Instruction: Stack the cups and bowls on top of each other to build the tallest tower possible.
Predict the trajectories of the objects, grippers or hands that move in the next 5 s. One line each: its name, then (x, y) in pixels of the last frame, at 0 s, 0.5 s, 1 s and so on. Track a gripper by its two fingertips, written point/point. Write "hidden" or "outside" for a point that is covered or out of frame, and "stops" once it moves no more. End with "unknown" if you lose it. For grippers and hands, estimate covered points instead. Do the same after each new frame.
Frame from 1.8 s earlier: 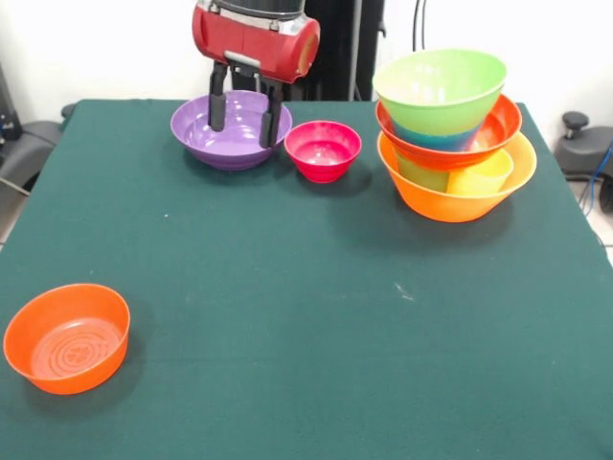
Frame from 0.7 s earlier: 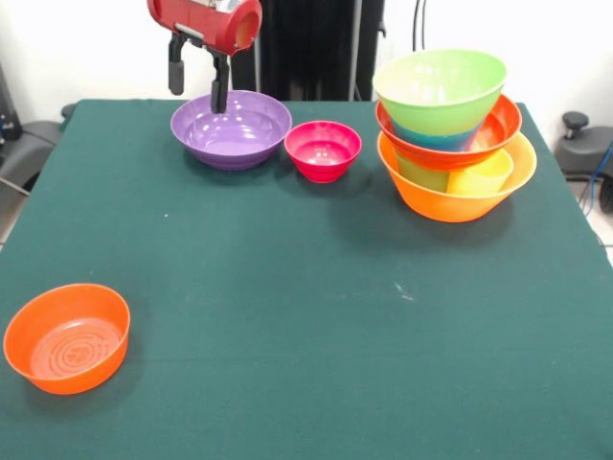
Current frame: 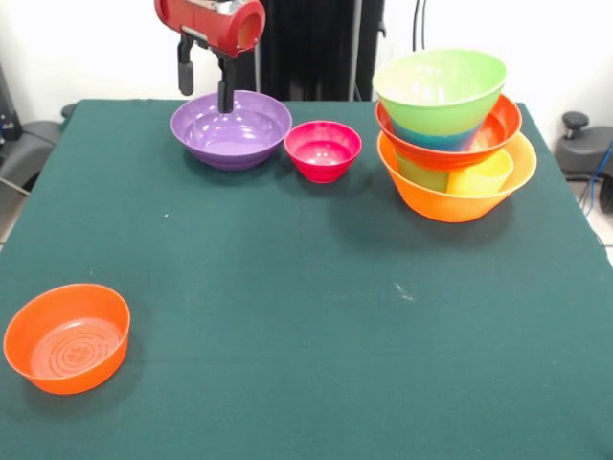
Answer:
gripper: (220, 110)/(192, 96) (218, 118)/(190, 104) (229, 130)/(202, 117) (231, 131)/(203, 117) (239, 150)/(211, 137) (266, 156)/(237, 143) (265, 146)/(237, 132) (263, 162)/(236, 147) (272, 170)/(247, 156) (266, 166)/(242, 151) (254, 162)/(230, 147)

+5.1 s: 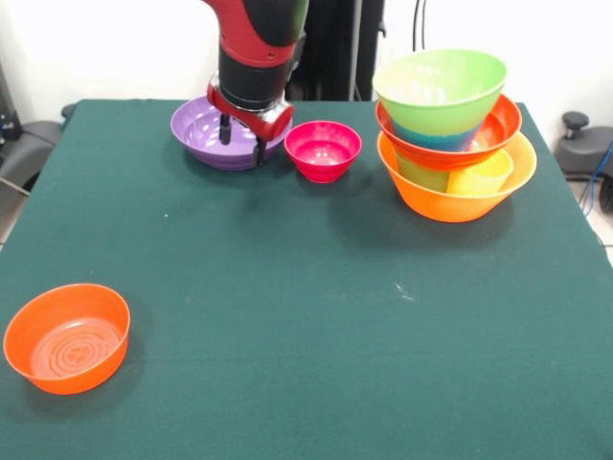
purple bowl: (231, 130) (231, 130) (230, 130) (228, 127) (211, 123) (188, 122) (196, 82) (202, 46) (222, 43) (271, 48) (326, 59)
gripper: (252, 163)/(229, 147) (251, 164)/(229, 148) (254, 165)/(232, 150) (252, 165)/(231, 150) (241, 153)/(240, 153) (240, 128)/(240, 128) (256, 82)/(256, 82) (264, 47)/(264, 47) (287, 44)/(287, 44) (344, 45)/(344, 45) (411, 59)/(411, 59)

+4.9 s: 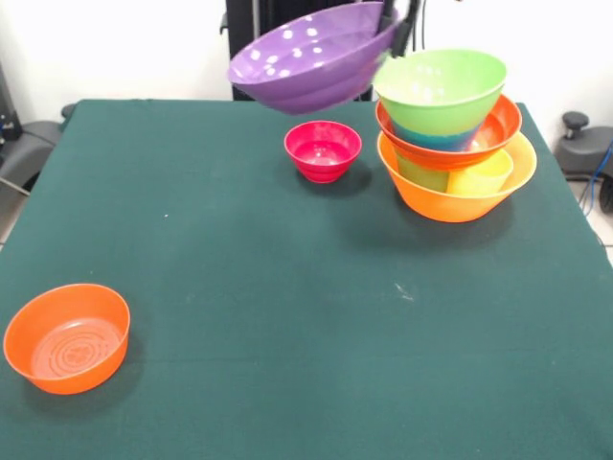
purple bowl: (315, 57) (368, 63) (408, 50) (445, 41) (459, 44) (469, 37) (464, 31) (450, 25) (438, 17) (430, 12) (428, 11)
gripper: (383, 53)/(383, 53) (444, 62)/(444, 62) (480, 48)/(480, 48) (524, 34)/(524, 34) (539, 40)/(539, 40) (552, 34)/(552, 34) (543, 25)/(543, 25) (528, 20)/(528, 20) (520, 15)/(520, 15) (508, 8)/(508, 8) (508, 8)/(508, 8)

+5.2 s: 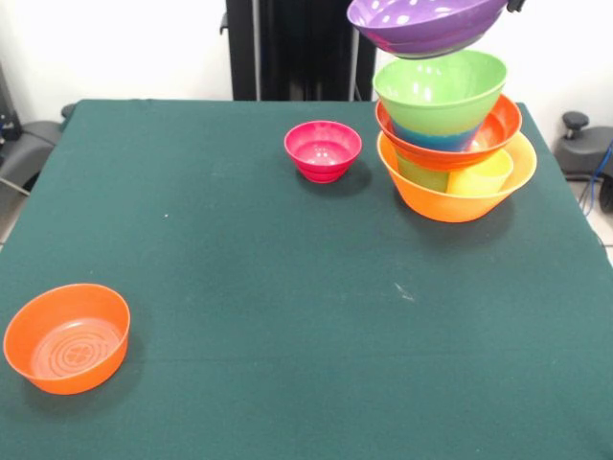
purple bowl: (428, 11) (430, 12) (434, 21) (428, 42) (416, 54) (408, 53) (412, 54) (420, 56) stops
green and blue bowl: (440, 98) (440, 98) (440, 98) (439, 98) (435, 98) (426, 94) stops
gripper: (508, 8)/(508, 8) (510, 8)/(510, 8) (512, 18)/(512, 18) (501, 46)/(501, 46) (483, 59)/(483, 59) (473, 59)/(473, 59) (477, 61)/(477, 61) (486, 63)/(486, 63) stops

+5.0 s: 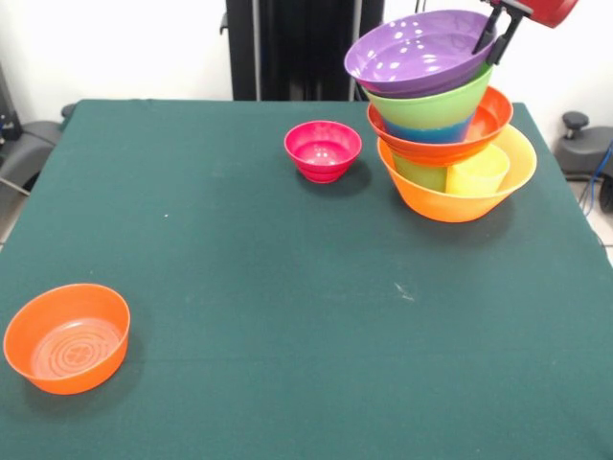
purple bowl: (420, 56) (424, 58) (429, 65) (433, 68) (437, 69) stops
green and blue bowl: (427, 93) (430, 96) (432, 101) (434, 102) stops
gripper: (487, 63)/(487, 63) (490, 69)/(490, 69) (496, 78)/(496, 78) (499, 82)/(499, 82) (512, 92)/(479, 76) (511, 92)/(478, 76) (513, 90)/(480, 74) (532, 60)/(495, 45) (542, 35)/(503, 20) (541, 17)/(500, 3) (495, 4)/outside

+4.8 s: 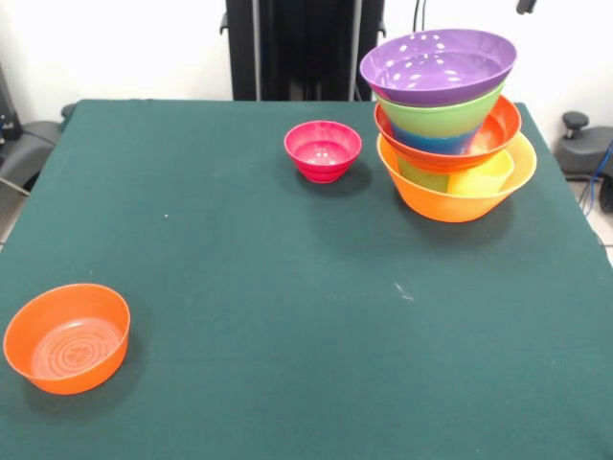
gripper: (521, 11)/outside outside outside outside outside (322, 50)/(269, 27) (239, 151)/(189, 123) (244, 251)/(192, 223) (210, 303)/(158, 278) (150, 304)/(93, 288) (149, 312)/(92, 300)

